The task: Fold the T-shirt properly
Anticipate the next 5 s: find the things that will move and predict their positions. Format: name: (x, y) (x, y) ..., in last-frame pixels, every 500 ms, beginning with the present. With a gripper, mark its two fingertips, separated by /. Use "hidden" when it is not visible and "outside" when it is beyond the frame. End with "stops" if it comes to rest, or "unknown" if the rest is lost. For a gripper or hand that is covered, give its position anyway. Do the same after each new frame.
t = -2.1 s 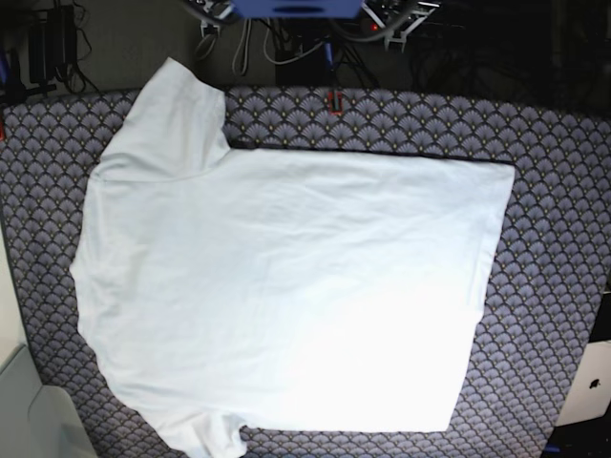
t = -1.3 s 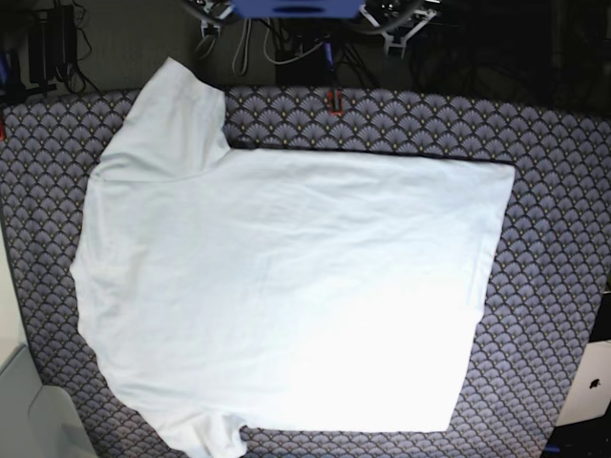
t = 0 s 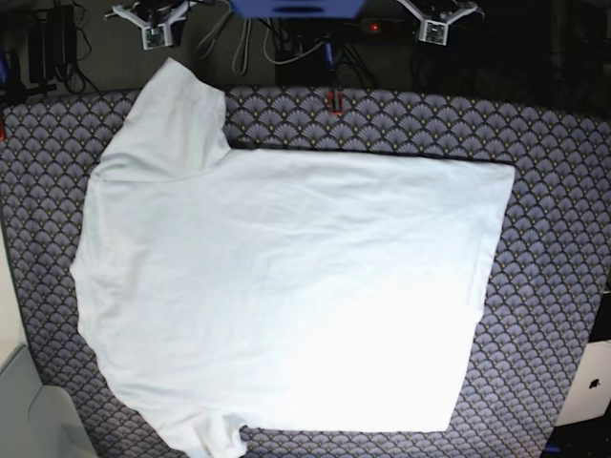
robot's left gripper: (410, 37)/(409, 36) (425, 79)/(402, 73) (431, 87)/(398, 78) (470, 100)/(437, 94) (468, 103)/(435, 96) (476, 110)/(443, 104) (496, 131)/(463, 129) (496, 154)/(464, 153) (505, 178)/(475, 181) (520, 167)/(495, 176) (517, 175)/(493, 185)
robot's right gripper: (181, 41)/(180, 41) (140, 105)/(118, 109) (145, 123)/(120, 125) (142, 130)/(123, 128) (143, 121)/(125, 118) (158, 114)/(141, 112) (173, 108)/(155, 106) (174, 105)/(172, 105) (172, 104)/(170, 104) (171, 109)/(169, 109) (170, 109)/(168, 109)

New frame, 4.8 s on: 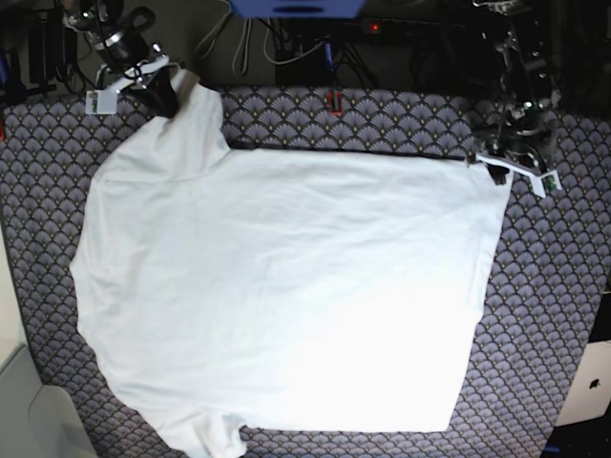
white T-shirt: (274, 281) (274, 281) (274, 280) (274, 277) (278, 269) (282, 261) (284, 261) (285, 268) (284, 281) (284, 289) (284, 290)
robot's left gripper: (517, 173)/(493, 182) (499, 182)/(476, 189) (484, 182)/(482, 183) (492, 173)/(490, 173) (503, 165)/(500, 165) (503, 148)/(500, 148) (524, 146)/(522, 147) (526, 182)/(524, 183) (520, 222)/(518, 222) (506, 246)/(503, 246) (507, 254)/(503, 255)
robot's right gripper: (170, 109)/(168, 109) (170, 109)/(169, 109) (166, 111)/(164, 111) (139, 124)/(137, 124) (139, 121)/(137, 122) (132, 106)/(130, 107) (121, 98)/(119, 99) (118, 145)/(116, 146) (111, 205)/(109, 205) (103, 227)/(101, 227) (114, 235)/(112, 236)

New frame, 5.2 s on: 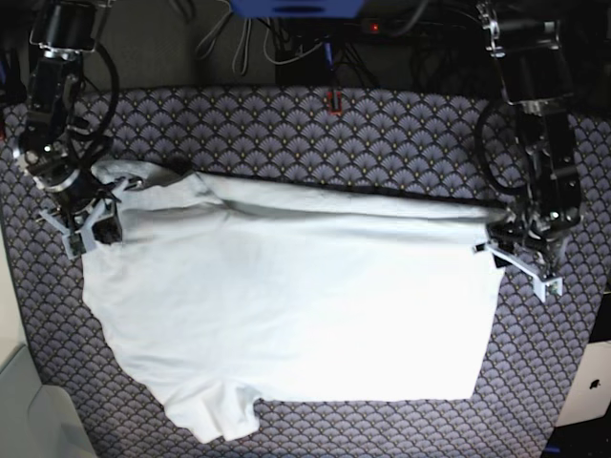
robot's left gripper: (519, 253)/(495, 259) (532, 250)/(501, 256) (518, 219)/(501, 222) (517, 207)/(499, 210) (485, 230)/(467, 231) (496, 232)/(476, 231) (523, 203)/(505, 202) (518, 206)/(500, 206) (514, 217)/(496, 218) (515, 225)/(497, 226) (503, 231)/(486, 231)
robot's right gripper: (121, 237)/(114, 239) (118, 233)/(92, 241) (129, 219)/(104, 228) (129, 215)/(104, 224) (129, 215)/(103, 224) (117, 217)/(92, 225) (118, 217)/(93, 225) (120, 208)/(95, 216) stops

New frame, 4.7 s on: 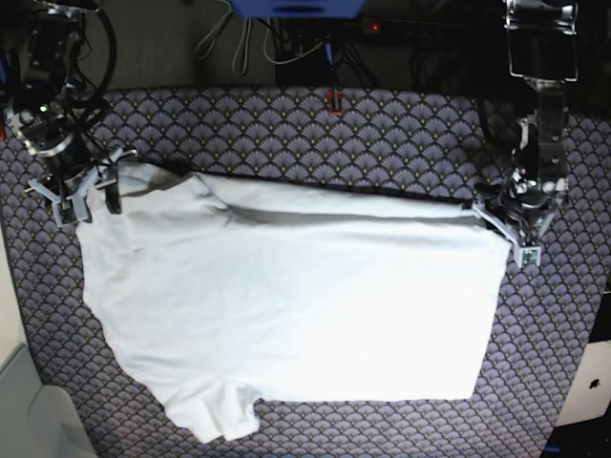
white T-shirt: (284, 290) (284, 291) (284, 290) (284, 289) (284, 289) (284, 289) (284, 286) (284, 281) (285, 275) (288, 265) (291, 245)
robot's left gripper: (507, 228)/(489, 228) (495, 233)/(491, 233) (492, 227)/(489, 227) (504, 225)/(501, 225) (503, 224)/(501, 225) (503, 224)/(500, 224) (503, 224)/(500, 224) (502, 203)/(499, 203) (529, 212)/(526, 212) (537, 207)/(534, 207) (538, 163)/(536, 163)
robot's right gripper: (120, 210)/(95, 218) (119, 209)/(94, 217) (104, 209)/(78, 217) (95, 195)/(67, 202) (104, 176)/(75, 183) (119, 178)/(91, 186) (107, 180)/(104, 181) (88, 168)/(86, 169) (67, 176)/(64, 177) (56, 178)/(53, 179) (71, 138)/(68, 139)

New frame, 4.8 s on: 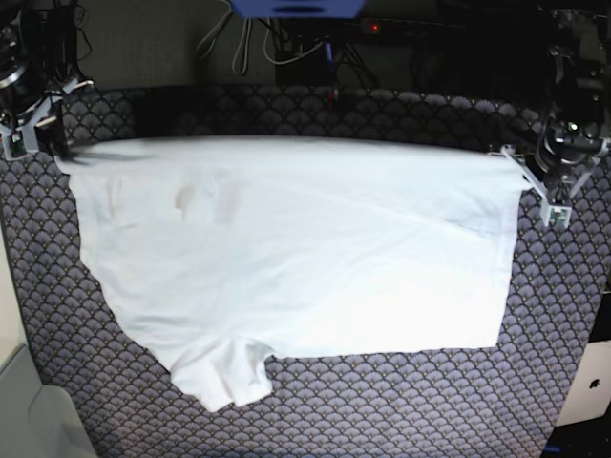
white T-shirt: (289, 250) (294, 237) (297, 229) (296, 225) stops
robot's left gripper: (532, 178)/(529, 178) (540, 157)/(537, 156) (536, 141)/(531, 140) (553, 138)/(510, 131) (588, 151)/(546, 151) (593, 223)/(549, 231) (561, 298)/(519, 308) (542, 307)/(501, 311) (540, 293)/(498, 297) (539, 289)/(498, 293) (531, 306)/(494, 314)
robot's right gripper: (62, 152)/(60, 153) (86, 121)/(84, 122) (86, 114)/(84, 115) (86, 100)/(66, 107) (42, 117)/(22, 123) (79, 221)/(57, 230) (130, 311)/(105, 321) (153, 321)/(129, 326) (137, 316)/(113, 319) (151, 299)/(132, 304) (148, 302)/(146, 302)

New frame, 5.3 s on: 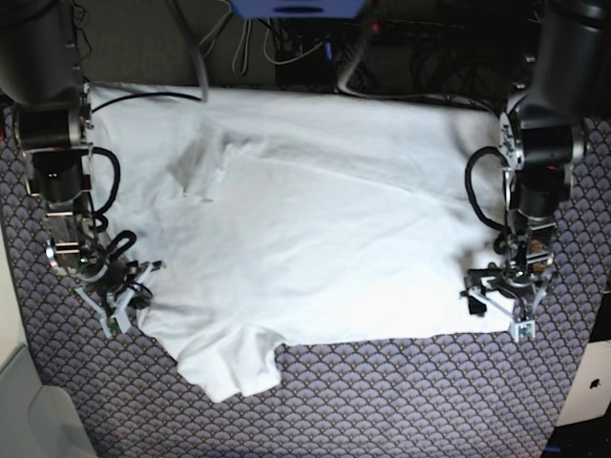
white T-shirt: (295, 221) (295, 221) (295, 218) (295, 216) (294, 204) (293, 192) (290, 176) (288, 166) stops
robot's left gripper: (512, 304)/(474, 310) (494, 306)/(492, 306) (497, 315)/(495, 315) (512, 313)/(510, 313) (516, 292)/(514, 292) (515, 265)/(513, 265) (532, 235)/(530, 235) (529, 215)/(526, 215) (526, 188)/(520, 188) (540, 189)/(512, 191) (540, 188)/(512, 190)
robot's right gripper: (148, 302)/(145, 302) (147, 303)/(145, 304) (136, 318)/(134, 319) (131, 309)/(129, 310) (128, 281)/(126, 282) (122, 246)/(119, 248) (107, 216)/(104, 218) (103, 178)/(100, 179) (105, 168)/(102, 170) (108, 153)/(92, 162) (60, 163)/(43, 170)

